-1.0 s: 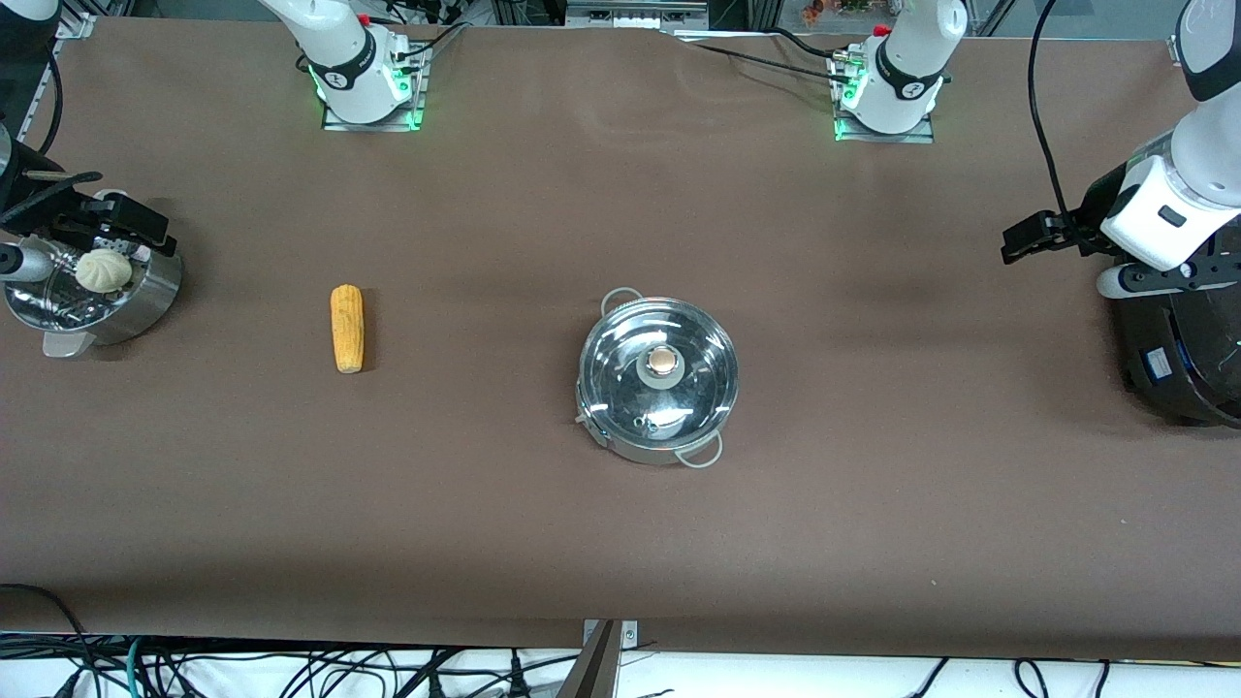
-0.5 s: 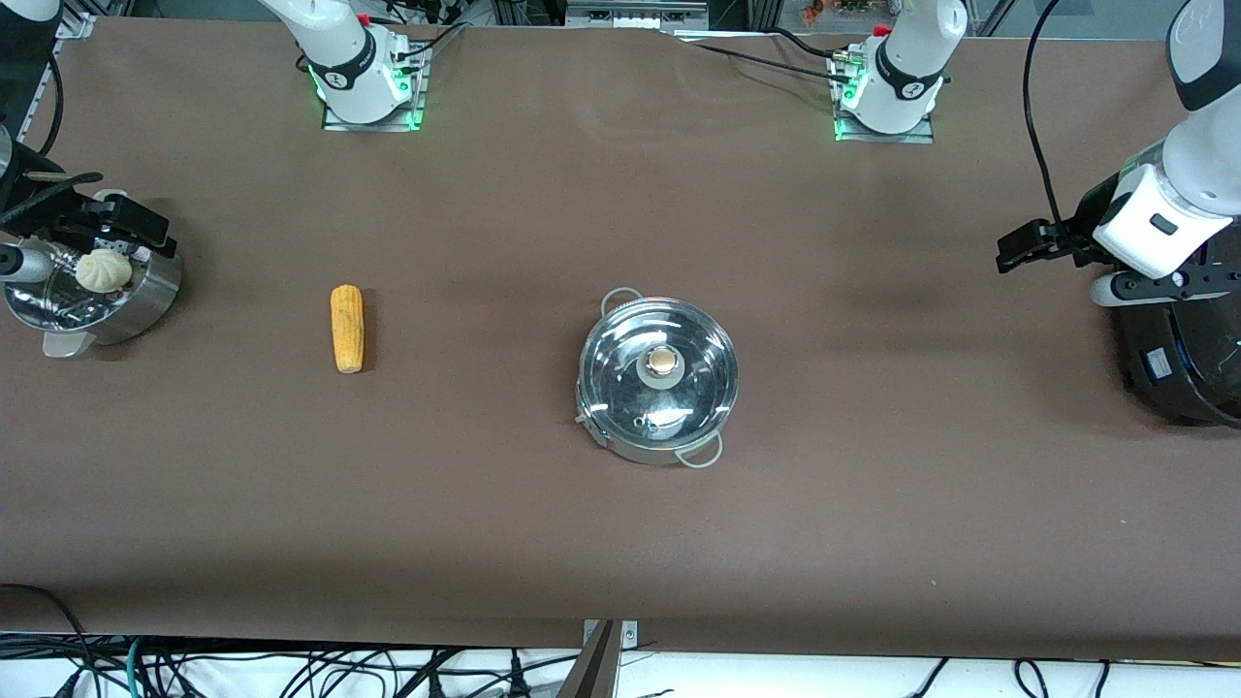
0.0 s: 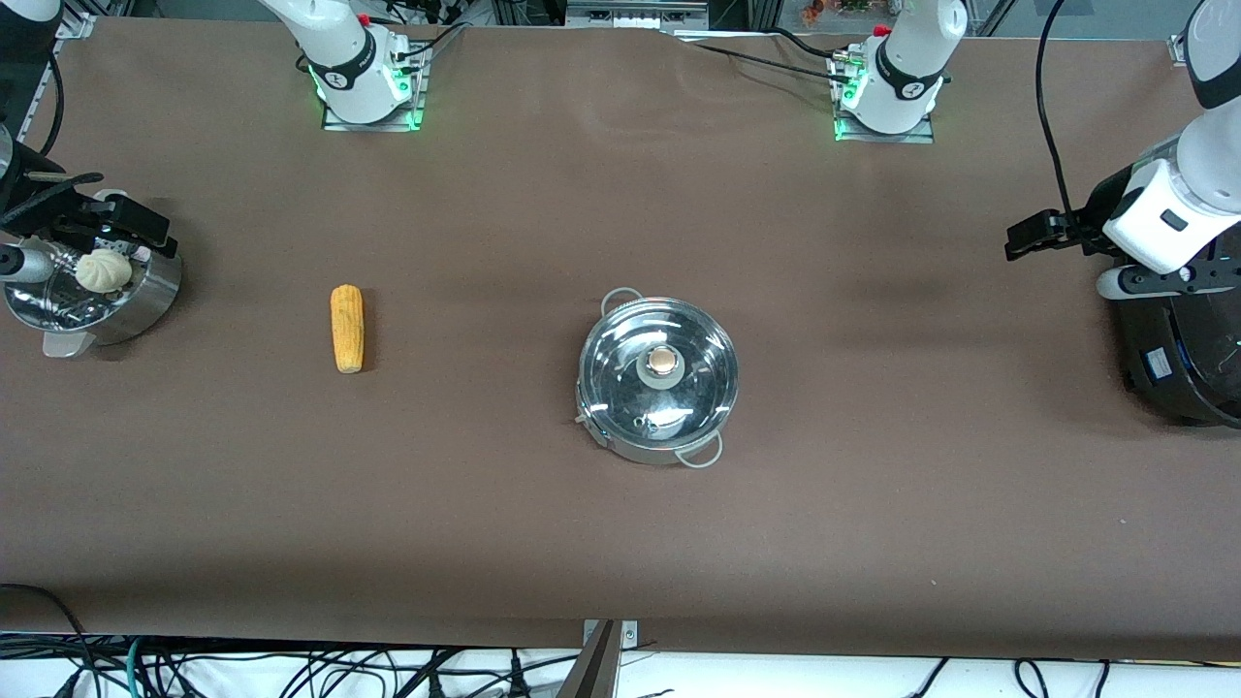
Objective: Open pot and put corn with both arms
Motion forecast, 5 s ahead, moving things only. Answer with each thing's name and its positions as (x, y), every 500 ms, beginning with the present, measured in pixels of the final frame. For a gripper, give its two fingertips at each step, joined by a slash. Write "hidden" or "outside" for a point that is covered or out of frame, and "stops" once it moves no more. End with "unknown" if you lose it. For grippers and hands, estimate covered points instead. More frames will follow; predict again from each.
glass pot lid with knob: (659, 370) (659, 370) (659, 370) (659, 370) (659, 370) (659, 370) (659, 370) (659, 370) (662, 370) (705, 362) (871, 332)
robot's left gripper: (1011, 252)/(1082, 247) (1018, 249)/(1091, 244) (1008, 249)/(1080, 244) (937, 257)/(1009, 247) (744, 325)/(806, 306) (657, 354)/(711, 328) (635, 365)/(686, 338) (643, 371)/(680, 351) (646, 370)/(673, 355) (684, 359)/(712, 343) (853, 329)/(888, 317)
robot's right gripper: (95, 247)/(171, 251) (96, 246)/(172, 250) (97, 245)/(173, 249) (126, 233)/(199, 236) (234, 286)/(294, 286) (290, 309)/(342, 307) (306, 316)/(356, 313) (333, 317)/(356, 315) stops

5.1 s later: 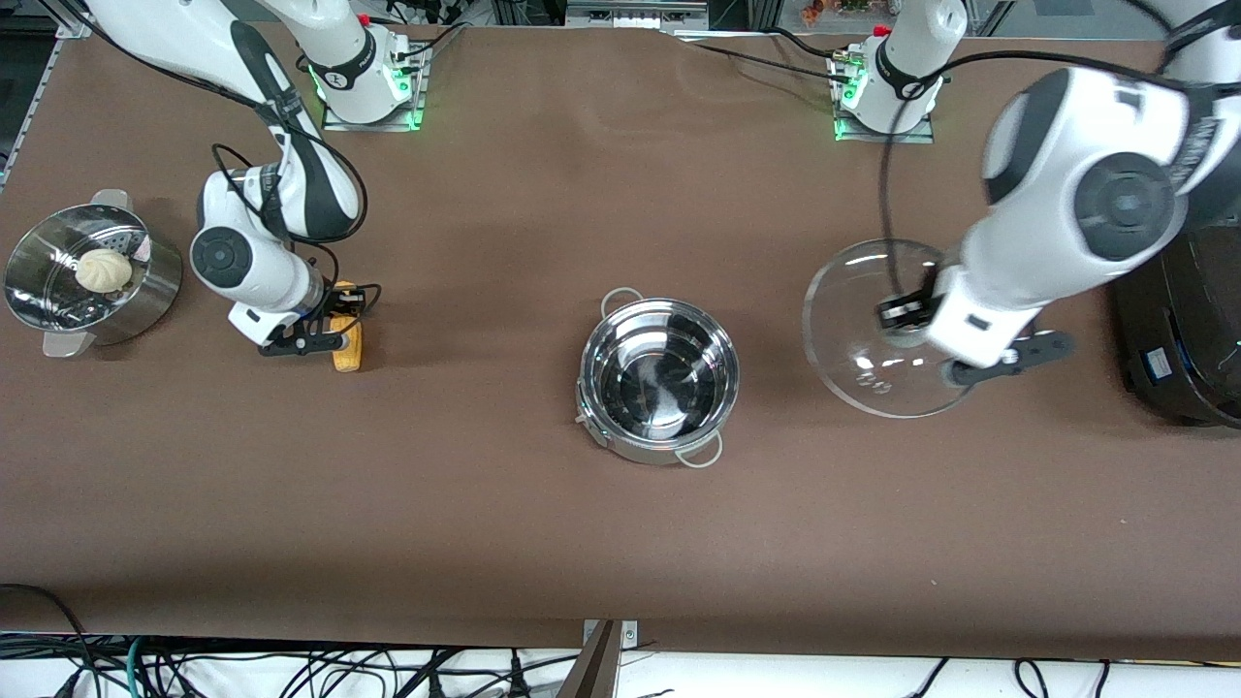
yellow corn cob: (345, 326) (336, 326) (482, 327) (561, 344) (640, 361) (666, 373) (673, 376) (685, 376) stops
glass pot lid with knob: (894, 328) (977, 312) (927, 324) stops
robot's left gripper: (882, 324)/(917, 313) (970, 307)/(999, 300) (925, 322)/(951, 317) (928, 330)/(977, 318) (1016, 269)/(1080, 255) (1064, 213)/(1139, 199) (1065, 218)/(1141, 205) (1058, 237)/(1134, 225) stops
robot's right gripper: (334, 314)/(351, 312) (315, 311)/(336, 309) (470, 310)/(490, 310) (610, 313)/(629, 312) (660, 333)/(676, 332) (658, 355)/(673, 355) (646, 357)/(692, 348) (590, 350)/(651, 345) (542, 343)/(606, 338) (454, 350)/(522, 349) (329, 355)/(403, 352)

